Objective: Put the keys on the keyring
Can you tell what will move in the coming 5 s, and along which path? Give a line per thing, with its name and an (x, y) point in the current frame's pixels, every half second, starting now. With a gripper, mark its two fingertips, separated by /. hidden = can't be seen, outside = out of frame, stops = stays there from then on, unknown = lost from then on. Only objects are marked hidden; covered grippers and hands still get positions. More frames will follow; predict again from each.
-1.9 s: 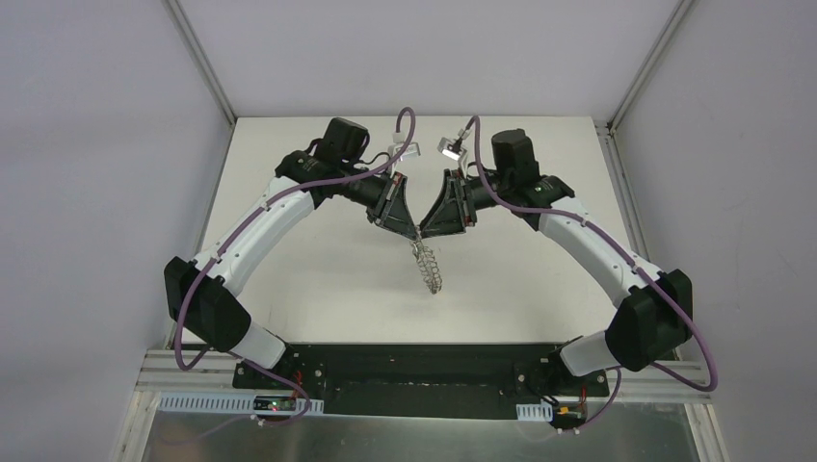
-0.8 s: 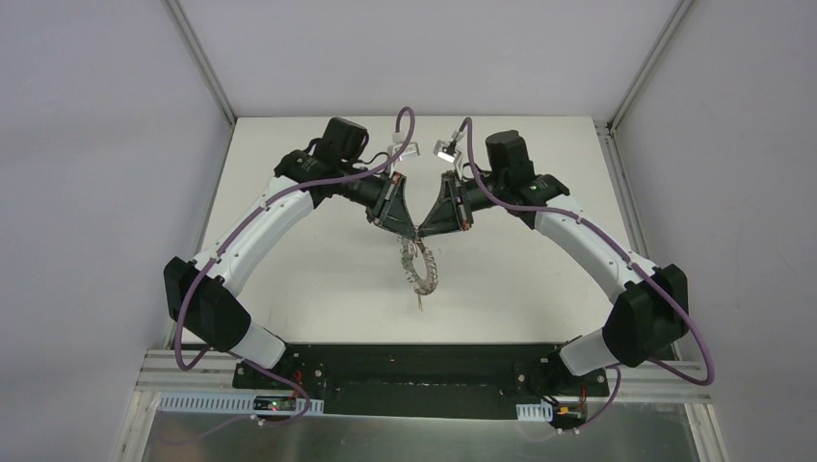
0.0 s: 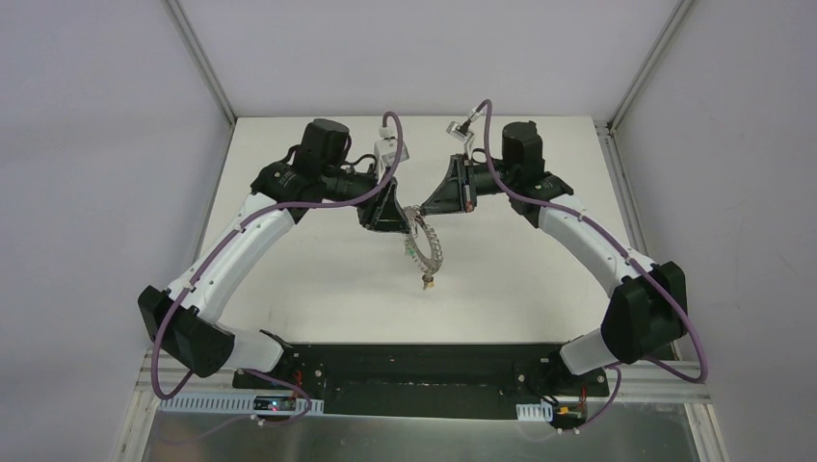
key with green tag: (410, 250) (396, 236) (415, 235) (411, 233) (409, 232) (410, 232) (410, 231) (410, 230) (407, 229) (411, 237) (415, 238)
key with yellow tag: (428, 282) (412, 268) (435, 266) (429, 266) (425, 267) (426, 266) (426, 266) (426, 264) (425, 261) (438, 265) (437, 269)
robot's left gripper: (410, 220)/(413, 227) (408, 205)/(412, 214) (413, 213)/(415, 220) (416, 213)/(417, 216) (417, 212)/(418, 214) (419, 214)/(420, 216) (421, 212)/(421, 214) (423, 212)/(424, 213) stops

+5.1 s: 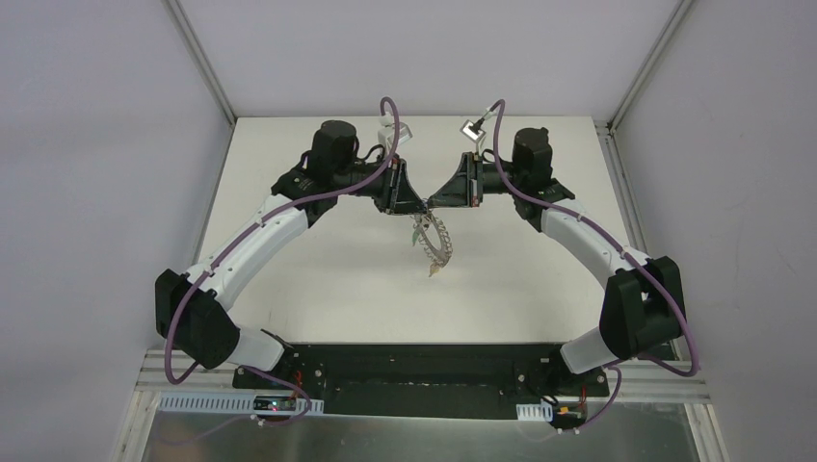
large metal keyring with wire loops: (433, 237) (431, 236) (422, 244) (424, 260) (423, 254) (423, 256) (422, 242) (421, 239) (423, 241) stops
key with green tag: (415, 237) hidden (407, 237) (434, 251) (413, 240) (405, 247) (424, 237) (438, 240) (443, 243) (440, 241) hidden
key with yellow tag: (434, 269) hidden (405, 271) (430, 294) (420, 282) (418, 288) (418, 269) (414, 267) (419, 272) (420, 274) hidden
key with black tag: (425, 222) (426, 219) (422, 226) (418, 242) (420, 239) (419, 240) hidden hidden hidden hidden hidden
robot's left gripper: (426, 205)/(429, 208) (427, 205)/(428, 205) (421, 213)/(422, 214) (422, 224)/(423, 225) (424, 225)/(424, 226) (424, 225)/(424, 225) (416, 216)/(421, 229) (419, 210)/(423, 223) (412, 210)/(416, 225) (414, 207)/(418, 220) (422, 212)/(425, 224)
robot's right gripper: (427, 202)/(427, 202) (429, 203)/(429, 203) (431, 212)/(431, 210) (426, 227)/(425, 221) (423, 230)/(423, 227) (423, 226)/(423, 226) (424, 211)/(424, 211) stops

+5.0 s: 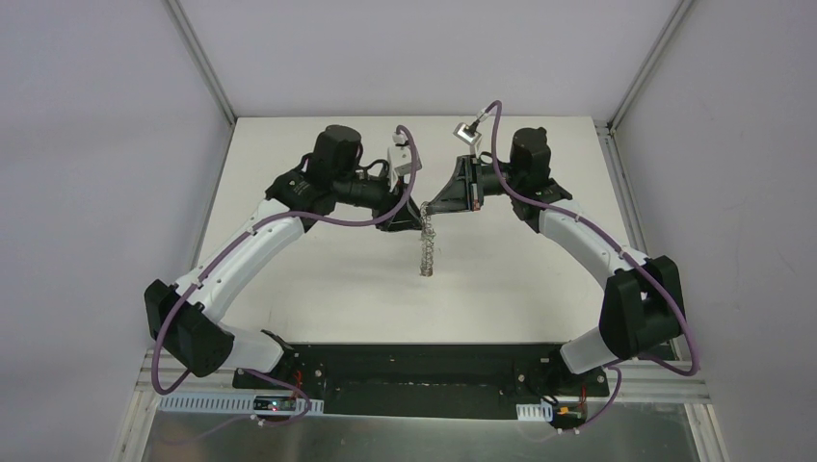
key with green tag: hidden (434, 236) (450, 236) (446, 239) (442, 232) (443, 230) (444, 230) (402, 224) (420, 222) (441, 236) (424, 230)
key with yellow tag: hidden (430, 278) (422, 267) (434, 274) (427, 268) (424, 263) (427, 259) (428, 242) (428, 266) (432, 273) (438, 264)
robot's left gripper: (422, 212)/(425, 224) (424, 215)/(425, 221) (427, 218)/(427, 219) (427, 220)/(428, 221) (427, 216)/(428, 217) (427, 212)/(428, 213) (430, 209)/(431, 210) stops

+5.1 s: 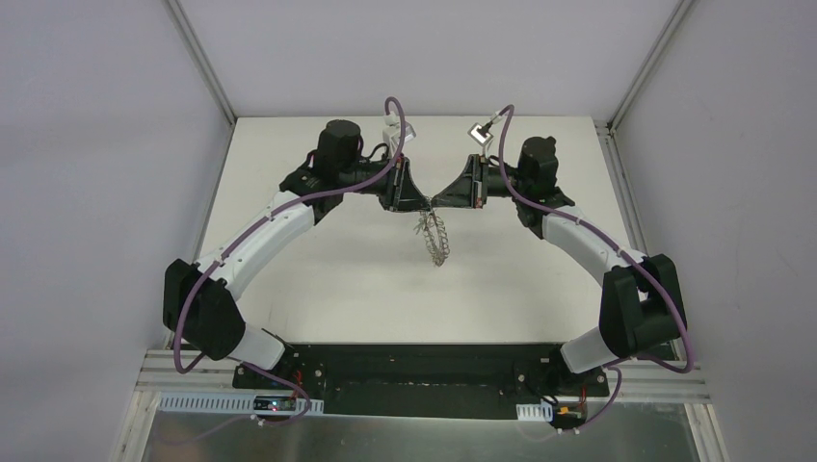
large metal keyring with wire loops: (435, 235) (435, 231) (429, 243) (423, 254) (426, 256) (429, 258) (424, 249) (422, 246) (423, 243) (426, 240) (435, 243)
key with green tag: (419, 227) (420, 223) hidden hidden hidden (415, 251) hidden (433, 246) (436, 247) (443, 249) (456, 254)
key with yellow tag: (439, 262) (437, 259) (429, 274) (421, 285) (424, 285) (426, 286) hidden (414, 281) (414, 278) (415, 273) (427, 276)
key with black tag: (428, 219) (428, 218) (420, 231) (414, 239) (415, 242) (417, 245) hidden hidden hidden (429, 229) (433, 234)
robot's left gripper: (430, 203)/(432, 205) (432, 204)/(433, 205) (425, 215)/(426, 216) (422, 226)/(423, 227) (424, 228)/(425, 229) (425, 228)/(426, 229) (421, 222)/(424, 226) (417, 213)/(422, 225) (420, 213)/(423, 222) (427, 216)/(428, 218) (431, 220)/(431, 221)
robot's right gripper: (431, 201)/(431, 201) (432, 202)/(432, 202) (433, 212)/(433, 205) (430, 231)/(429, 222) (424, 228)/(424, 225) (424, 227)/(424, 226) (423, 220)/(423, 220) (425, 212)/(425, 212) stops

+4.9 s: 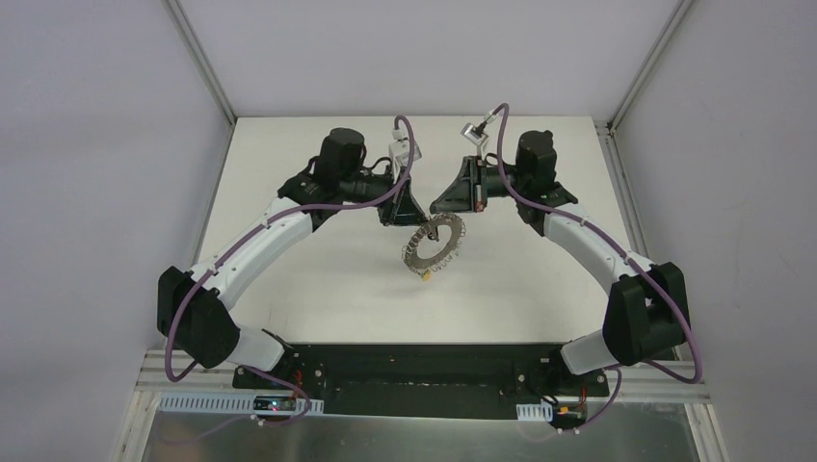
large metal keyring with wire loops: (434, 243) (439, 246) (430, 249) (440, 255) (434, 246) (433, 249) (434, 247) (438, 246) (422, 250) stops
key with green tag: (456, 253) (460, 262) (442, 244) (420, 252) (417, 240) hidden hidden hidden (430, 246) (429, 248) (415, 251)
key with yellow tag: (426, 276) (433, 282) (418, 273) (451, 284) (429, 271) (428, 283) (434, 273) (440, 273) (412, 279) hidden hidden
key with black tag: (433, 234) (437, 239) (417, 234) (424, 240) (425, 237) (429, 237) (429, 234) (430, 232) (423, 237) (419, 242) (419, 245)
robot's right gripper: (429, 208)/(429, 208) (430, 210)/(430, 210) (431, 218)/(431, 218) (432, 218)/(432, 218) (432, 215)/(432, 215) (432, 214)/(432, 214) (432, 213)/(432, 213) (433, 213)/(433, 213) (432, 219)/(432, 219) (432, 227)/(431, 225) (428, 231)/(427, 227)

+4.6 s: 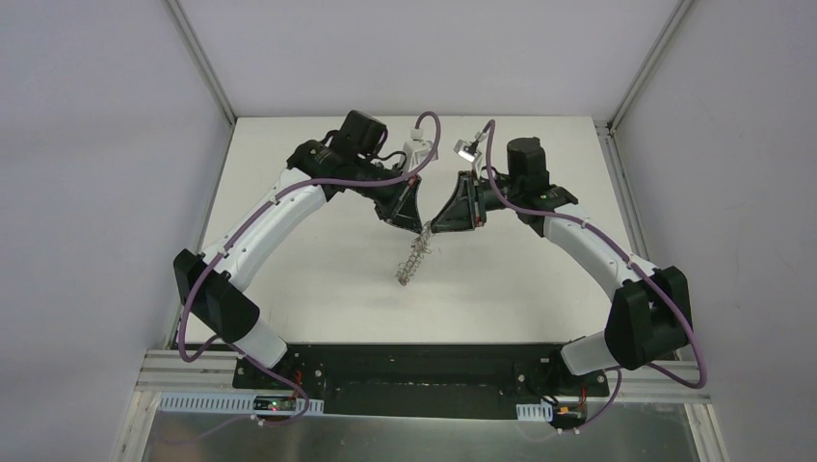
large metal keyring with wire loops: (415, 255) (421, 255) (429, 256) (431, 256) (425, 251) (427, 253) (435, 251) (441, 250) (438, 252) (430, 249) (428, 253)
key with green tag: (426, 249) (410, 252) (403, 258) (431, 253) (442, 246) hidden hidden hidden (407, 262) hidden hidden
key with yellow tag: hidden hidden (433, 279) (434, 281) (416, 277) (417, 282) (436, 279) (451, 276) (445, 286) (434, 281) (434, 276)

